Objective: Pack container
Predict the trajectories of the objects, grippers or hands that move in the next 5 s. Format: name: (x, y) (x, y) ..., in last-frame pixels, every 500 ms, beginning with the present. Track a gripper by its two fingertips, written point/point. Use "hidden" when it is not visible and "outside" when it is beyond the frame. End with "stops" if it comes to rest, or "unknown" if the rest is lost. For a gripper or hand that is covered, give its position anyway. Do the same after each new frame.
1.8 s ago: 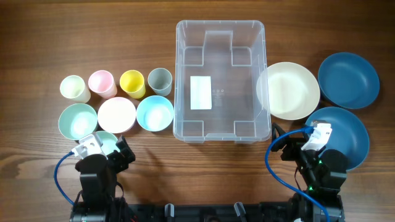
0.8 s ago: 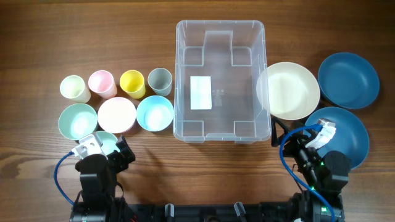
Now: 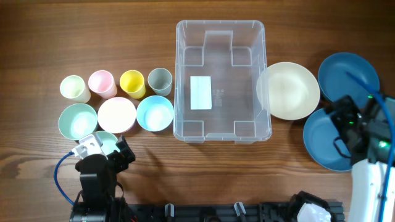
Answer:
large dark blue bowl: (336, 139) (336, 139) (336, 139) (290, 100) (243, 62) (223, 61) (221, 84) (220, 93) stops
large dark blue bowl: (349, 80) (349, 80) (349, 80) (349, 80) (349, 80) (349, 80) (349, 80) (349, 80) (349, 83) (363, 51) (244, 71)
robot's right gripper: (332, 103)/(351, 132) (350, 145)/(356, 177) (334, 164)/(335, 172) (336, 159)/(336, 160) (307, 64)/(307, 64) (246, 49)/(247, 49) (249, 49)/(266, 52) (363, 91)/(375, 114) (355, 108)/(361, 117) outside (249, 76)/(249, 76)

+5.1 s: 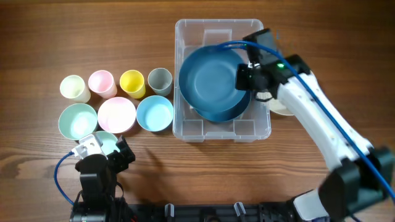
large dark blue bowl: (214, 79) (215, 85) (217, 91) (215, 92) (214, 92) (214, 92) (213, 92) hidden hidden hidden hidden
large cream bowl: (287, 86) (287, 86) (287, 86) (289, 81) (270, 61) (246, 74) (222, 86) (213, 90) (216, 81) (220, 67) (220, 67)
robot's right gripper: (246, 80)/(246, 80) (283, 62)/(311, 73) (297, 94)/(314, 107) (308, 103)/(309, 103) (298, 81)/(299, 81) (238, 93)/(250, 95) (224, 97)/(229, 96) (201, 126)/(202, 125) (208, 105)/(208, 105) (208, 92)/(217, 89) (308, 45)/(339, 63)

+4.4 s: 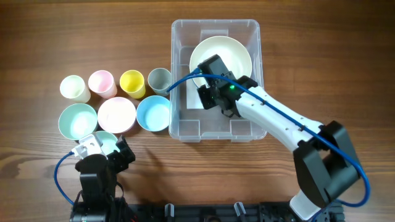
small mint green bowl: (100, 150) (100, 150) (100, 150) (100, 150) (100, 150) (100, 150) (103, 149) (109, 146) (106, 129) (142, 82) (231, 110)
robot's left gripper: (94, 151)/(121, 138) (94, 151)/(121, 138) (90, 151)/(117, 137) (104, 129)/(130, 119) (81, 95)/(110, 76) (72, 151)/(86, 119) (94, 172)/(105, 145) (105, 164)/(105, 164) (107, 164)/(107, 164) (125, 91)/(125, 91) (214, 108)/(215, 108)
robot's right gripper: (206, 93)/(212, 90) (279, 49)/(308, 59) (351, 58)/(371, 89) (333, 66)/(352, 94) stops

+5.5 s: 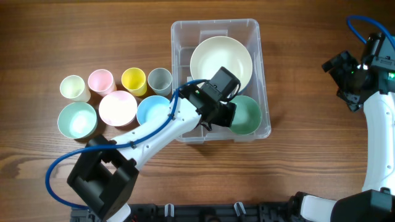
small mint green bowl: (242, 115) (236, 116) (230, 118) stops
small mint green bowl: (77, 120) (77, 120) (77, 120) (81, 122) (86, 125) (68, 117) (204, 98) (219, 110) (229, 117) stops
yellow cup: (134, 81) (134, 81) (134, 81) (136, 78) (138, 75) stops
robot's left gripper: (224, 115)/(228, 117) (211, 111)/(230, 116) (108, 109)/(135, 91) (72, 147)/(81, 121) (84, 144)/(84, 144) (66, 138)/(66, 138) (185, 100)/(185, 100) (209, 111)/(214, 112) (148, 94)/(173, 88) (80, 125)/(96, 105) (105, 130)/(118, 115)

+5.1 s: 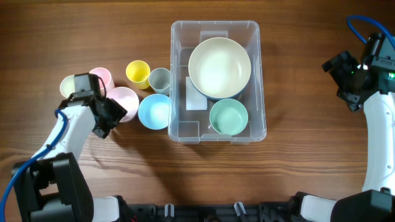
small pink bowl: (120, 104) (125, 118) (171, 82) (211, 103) (236, 115) stops
small light blue bowl: (156, 112) (162, 118) (162, 118) (162, 118) (162, 118) (160, 118) (162, 120) (209, 117) (237, 115) stops
robot's left gripper: (109, 129)/(121, 115) (114, 133)/(114, 133) (157, 89)/(157, 89) (215, 113)/(229, 115) (142, 104)/(161, 97) (140, 129)/(153, 122) (130, 120)/(130, 120) (206, 100)/(206, 100) (198, 110)/(214, 109) (63, 100)/(79, 79) (74, 108)/(79, 100)

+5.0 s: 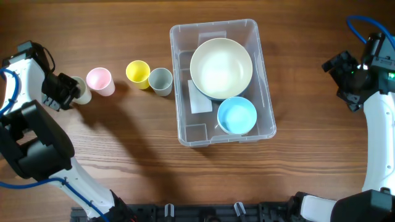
cream cup: (77, 90) (100, 72) (205, 101) (202, 106) (200, 111) stops
pink cup: (101, 81) (101, 81) (101, 81) (101, 81) (101, 81) (101, 82) (109, 67) (143, 80) (184, 100) (200, 109) (200, 109)
yellow cup: (138, 75) (138, 75) (138, 75) (138, 75) (138, 75) (138, 75) (138, 75) (138, 75) (138, 75) (138, 75) (128, 70)
robot's left gripper: (74, 108)/(79, 100) (71, 89)/(71, 89) (193, 103)/(193, 103) (192, 114)/(195, 113) (101, 79)/(128, 60) (87, 101)/(101, 87) (90, 84)/(91, 84) (186, 94)/(186, 94) (169, 99)/(187, 98) (110, 77)/(127, 67) (127, 84)/(127, 84)

